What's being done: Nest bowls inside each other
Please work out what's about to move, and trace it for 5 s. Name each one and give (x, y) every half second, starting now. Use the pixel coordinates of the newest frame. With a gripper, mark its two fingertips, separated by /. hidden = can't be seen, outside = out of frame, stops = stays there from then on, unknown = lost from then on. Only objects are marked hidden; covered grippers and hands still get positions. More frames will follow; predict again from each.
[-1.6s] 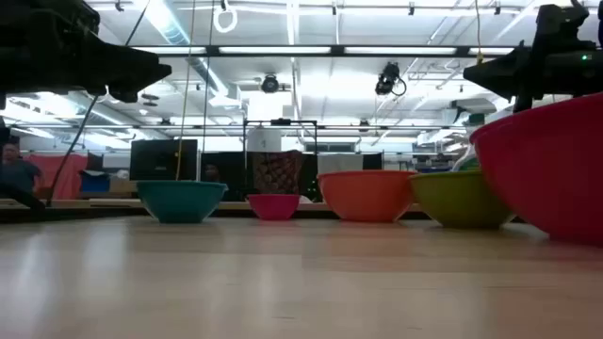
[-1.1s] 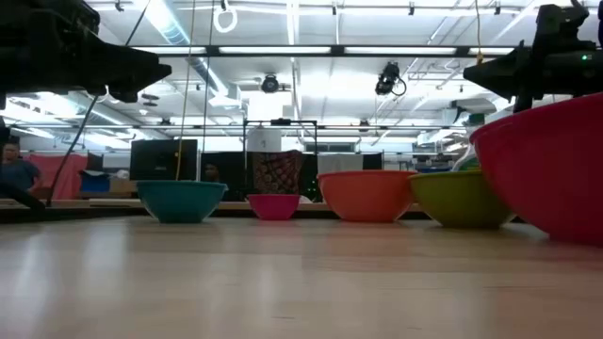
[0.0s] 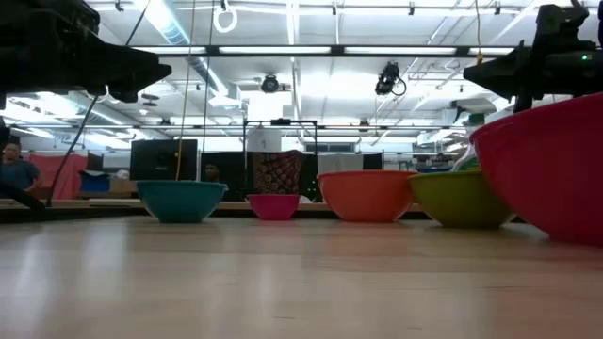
large red bowl: (552, 166) (552, 166) (552, 166) (552, 166) (553, 156) (555, 143) (552, 149) (545, 161) stops
robot's left gripper: (170, 72)/(158, 62) (170, 72)/(158, 62) (170, 72)/(158, 59) (170, 72)/(158, 45) (178, 64)/(168, 39) (183, 32)/(172, 11) (185, 34)/(176, 16) stops
robot's right gripper: (464, 73)/(464, 74) (464, 73)/(464, 74) (464, 73)/(464, 74) (465, 70)/(465, 71) (473, 26)/(473, 27) (414, 52)/(414, 52) (414, 85)/(415, 85) (418, 76)/(419, 76) (402, 138)/(411, 136) (407, 170)/(423, 169) (406, 196)/(419, 195)

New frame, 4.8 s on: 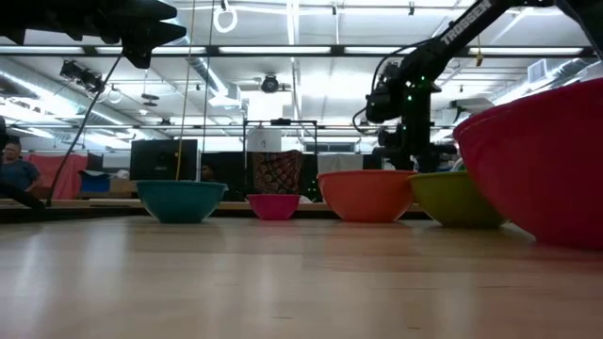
orange bowl: (367, 195) (369, 171) (371, 146) (417, 93) (515, 52) hidden hidden hidden hidden hidden hidden
robot's left gripper: (186, 32)/(178, 16) (186, 32)/(178, 16) (191, 42)/(183, 26) (215, 67)/(210, 54) (212, 53)/(206, 40) (212, 53)/(206, 39) (212, 53)/(206, 39) (212, 53)/(206, 39) (213, 50)/(207, 37) (213, 51)/(207, 37) (210, 60)/(204, 47)
robot's right gripper: (406, 192)/(420, 190) (407, 194)/(411, 193) (399, 157)/(399, 157) (411, 102)/(411, 102) (497, 71)/(497, 71) (528, 113)/(528, 114) (536, 128)/(530, 129) (521, 109)/(509, 111) (489, 129)/(493, 125) (442, 157)/(449, 152) (479, 169)/(488, 164)

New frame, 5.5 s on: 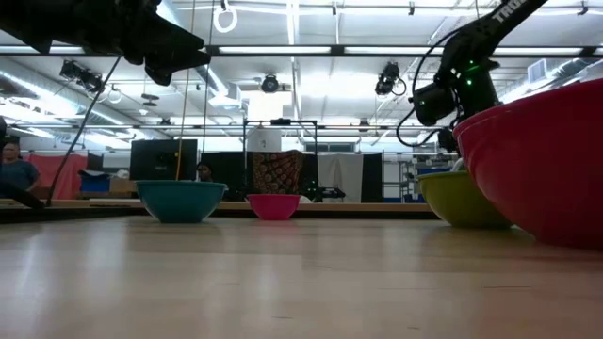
large red bowl: (544, 161) (545, 160) (546, 159) (552, 159) stops
green bowl: (475, 199) (451, 193) (422, 182) (425, 108) (504, 33) hidden hidden hidden hidden hidden hidden
robot's left gripper: (211, 60)/(204, 46) (211, 58)/(205, 45) (211, 57)/(205, 45) (211, 58)/(205, 46) (211, 58)/(205, 45) (211, 58)/(205, 45) (212, 55)/(205, 42) (207, 54)/(200, 42) (188, 133)/(186, 131) (180, 187)/(175, 197) (184, 206)/(184, 206)
robot's right gripper: (503, 189)/(511, 182) (507, 194)/(509, 193) (442, 162)/(443, 162) (426, 119)/(427, 121) (526, 72)/(526, 74) outside outside (503, 126)/(510, 128) (374, 132)/(382, 135) (366, 148)/(374, 151) (358, 139)/(365, 143)

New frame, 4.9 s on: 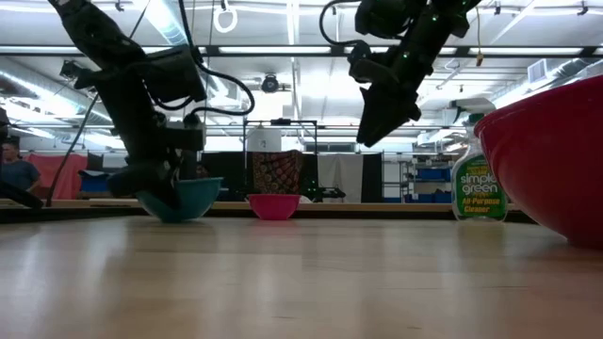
teal bowl: (177, 200) (229, 170) (275, 120) (379, 92) (451, 56) (523, 19) (537, 47) (540, 67) (534, 73) (530, 75) (535, 74)
robot's left gripper: (179, 208)/(179, 208) (210, 184)/(210, 184) (266, 130)/(266, 130) (377, 105)/(377, 105) (498, 78)/(498, 78) (567, 19)/(567, 20) (548, 34)/(548, 34) (510, 98)/(509, 99) (500, 110)/(499, 110) (494, 113)/(494, 113) (497, 104)/(495, 108)
robot's right gripper: (358, 140)/(365, 144) (334, 129)/(340, 135) (357, 98)/(364, 103) (463, 67)/(469, 71) (490, 65)/(499, 70) (484, 58)/(493, 63) (490, 56)/(496, 64) (506, 83)/(511, 92) (476, 53)/(482, 66) (516, 81)/(518, 88) (521, 73)/(522, 75)

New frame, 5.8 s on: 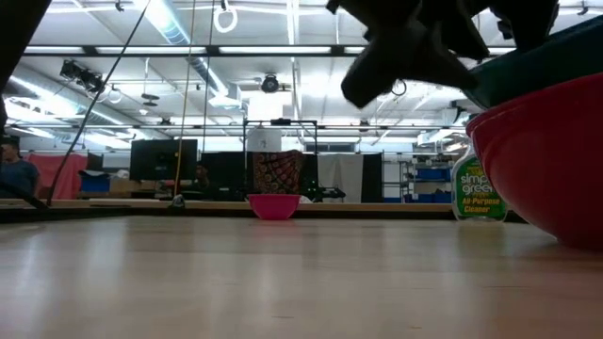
teal bowl: (546, 72) (560, 79) hidden hidden hidden hidden hidden hidden hidden hidden hidden
small pink bowl: (273, 206) (273, 206) (273, 206) (273, 206) (273, 206) (273, 206) (273, 206) (273, 206) (273, 206) (278, 206) (290, 206)
robot's left gripper: (481, 55)/(472, 83) (398, 100)/(387, 117) (321, 85)/(314, 104) (235, 28)/(232, 33) (211, 3)/(207, 4) (206, 2)/(200, 3) (206, 3)/(200, 4) (186, 20)/(174, 21) (193, 90)/(191, 90) (193, 103)/(191, 103) (193, 104)/(190, 106)
robot's right gripper: (530, 67)/(530, 69) (561, 66)/(560, 67) outside outside (573, 104)/(574, 105) (601, 145)/(597, 141) (537, 116)/(535, 114) (346, 114)/(352, 115) (281, 153)/(288, 152) (260, 176)/(272, 172) (282, 207)/(293, 202)

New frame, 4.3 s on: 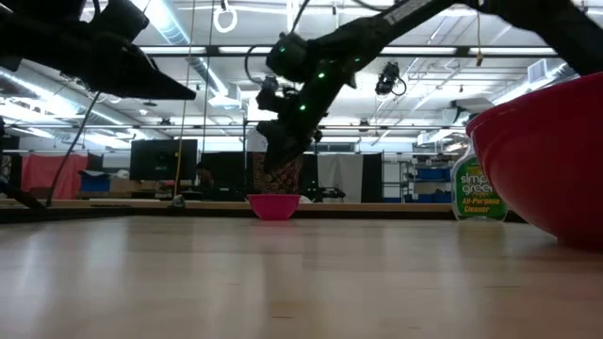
small pink bowl: (273, 206) (285, 206) (297, 206) (303, 193) (327, 116) (446, 19) hidden hidden hidden hidden hidden
robot's left gripper: (196, 96)/(194, 96) (192, 107)/(189, 109) (197, 94)/(194, 96) (197, 93)/(194, 96) (197, 93)/(194, 96) (199, 81)/(198, 84) (204, 48)/(202, 43) (205, 45)/(202, 41) (204, 48)/(202, 44) stops
robot's right gripper: (266, 167)/(276, 165) (268, 195)/(280, 191) (286, 207)/(292, 201) (293, 192)/(293, 191) (314, 114)/(315, 114) (430, 5)/(430, 6) outside outside outside outside outside

